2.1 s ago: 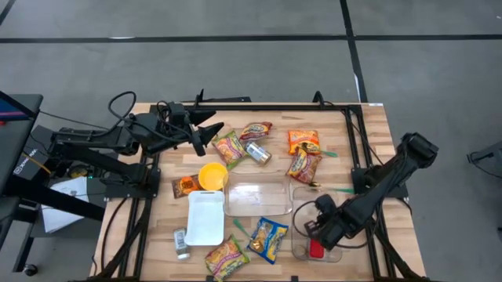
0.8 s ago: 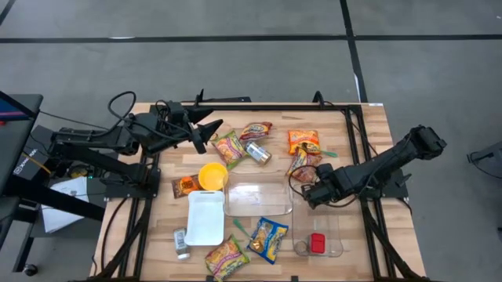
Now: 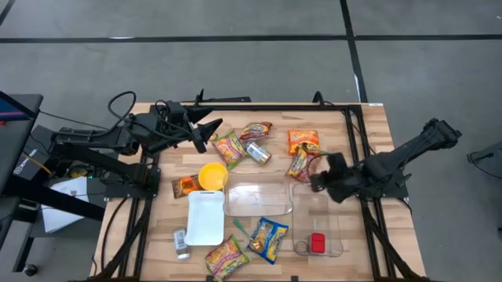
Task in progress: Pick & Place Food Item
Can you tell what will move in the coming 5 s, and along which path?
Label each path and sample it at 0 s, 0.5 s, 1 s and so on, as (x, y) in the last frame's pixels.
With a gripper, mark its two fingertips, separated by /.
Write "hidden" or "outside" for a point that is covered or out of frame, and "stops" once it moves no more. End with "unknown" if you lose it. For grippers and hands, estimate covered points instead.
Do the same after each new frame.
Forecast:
robot's right gripper: (315, 177)/(315, 177) (321, 153)/(322, 152) (322, 154)/(325, 149) (324, 149)/(328, 145) (330, 148)/(337, 145) (336, 145)/(342, 139) (326, 144)/(331, 137) (326, 154)/(330, 147) (319, 153)/(323, 147) (321, 156)/(322, 154) (321, 148)/(322, 148)

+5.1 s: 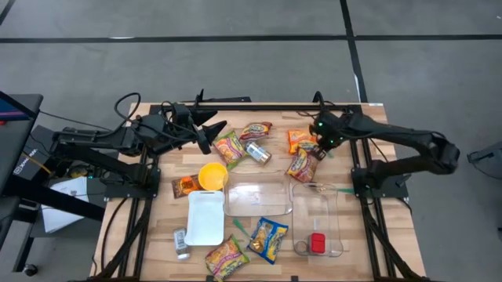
green-handled gold spoon: (318, 143) (300, 136) (278, 141) (263, 144) stops
robot's left gripper: (218, 110)/(227, 121) (238, 122)/(246, 134) (249, 123)/(257, 135) (249, 122)/(257, 133) (244, 120)/(253, 129) (243, 119)/(252, 126) (245, 117)/(251, 120) (254, 122)/(259, 125) stops
robot's right gripper: (320, 146)/(320, 145) (293, 139)/(293, 139) (271, 144)/(271, 143) (257, 147)/(257, 147) (255, 148)/(255, 148) stops

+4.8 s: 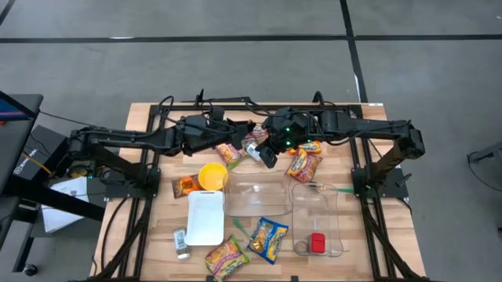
green-handled gold spoon: (259, 143) (261, 148) (247, 158) (227, 183) (211, 206) (206, 216) (204, 216) (204, 217) (206, 216) (208, 218) (208, 222)
robot's left gripper: (254, 124)/(256, 125) (255, 125)/(256, 125) (247, 131)/(247, 132) (233, 157)/(233, 158) (220, 187)/(220, 188) (217, 196)/(217, 197) (215, 198)/(216, 199) (214, 199)/(214, 199) (215, 199)/(216, 200) (216, 199)/(217, 202) (221, 199)/(221, 202)
robot's right gripper: (256, 149)/(256, 149) (250, 151)/(253, 146) (258, 149)/(263, 140) (274, 141)/(279, 132) (292, 126)/(297, 117) (292, 126)/(298, 119) stops

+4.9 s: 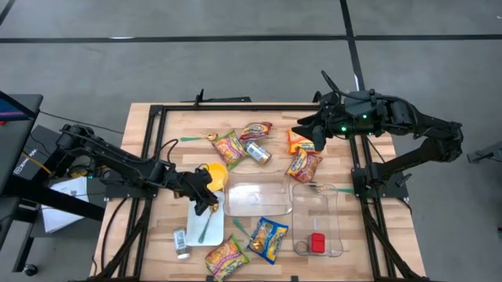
robot's left gripper: (218, 199)/(219, 203) (226, 181)/(226, 184) (214, 150)/(213, 155) (215, 148)/(214, 153) (218, 142)/(219, 146) (208, 145)/(213, 151) (183, 162)/(190, 164) (178, 170)/(184, 172) (182, 174)/(185, 180) (187, 179)/(189, 186) (193, 179)/(195, 186)

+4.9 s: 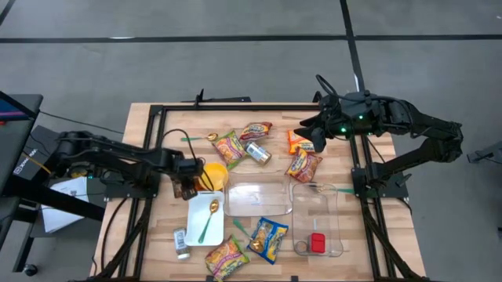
brown and orange snack packet: (187, 186) (189, 186) (189, 186) (186, 186) (182, 186) (182, 181) (193, 146) (211, 104) (229, 101) stops
robot's left gripper: (192, 179)/(194, 186) (192, 180)/(194, 186) (193, 182)/(193, 183) (189, 181)/(189, 181) (186, 182)/(186, 182) (185, 180)/(185, 180) (204, 149)/(204, 149) (208, 99)/(208, 99) (225, 97)/(225, 97) (220, 95)/(219, 95) (220, 96)/(220, 96)
robot's right gripper: (294, 131)/(299, 124) (296, 133)/(301, 126) (295, 133)/(301, 126) (295, 133)/(301, 125) (295, 133)/(301, 125) (295, 132)/(300, 125) (295, 132)/(300, 125) (287, 137)/(290, 126) (260, 133)/(264, 121) (258, 132)/(263, 120) (249, 121)/(254, 109)

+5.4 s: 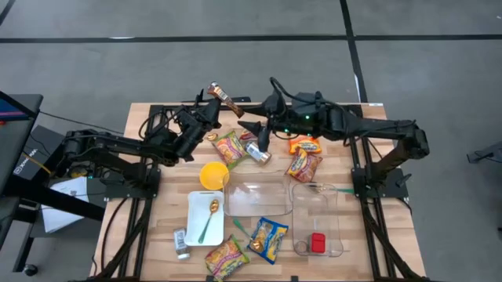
brown and orange snack packet: (227, 99) (226, 99) (226, 100) (227, 101) (228, 102) (230, 100) (235, 109) (246, 134) (257, 157) (267, 178) (276, 199)
robot's left gripper: (221, 97)/(221, 97) (221, 97)/(220, 97) (221, 98)/(221, 98) (222, 98)/(221, 98) (223, 99)/(221, 99) (227, 101)/(220, 100) (221, 103)/(207, 107) (205, 101)/(189, 110) (201, 100)/(186, 110) (203, 100)/(189, 110) (207, 102)/(193, 112)
robot's right gripper: (238, 121)/(243, 109) (237, 117)/(242, 106) (239, 116)/(242, 111) (241, 114)/(241, 114) (242, 114)/(242, 114) (242, 113)/(242, 113) (243, 113)/(243, 113) (252, 137)/(252, 137) (274, 179)/(274, 179) (289, 199)/(289, 199) (283, 206)/(283, 206)

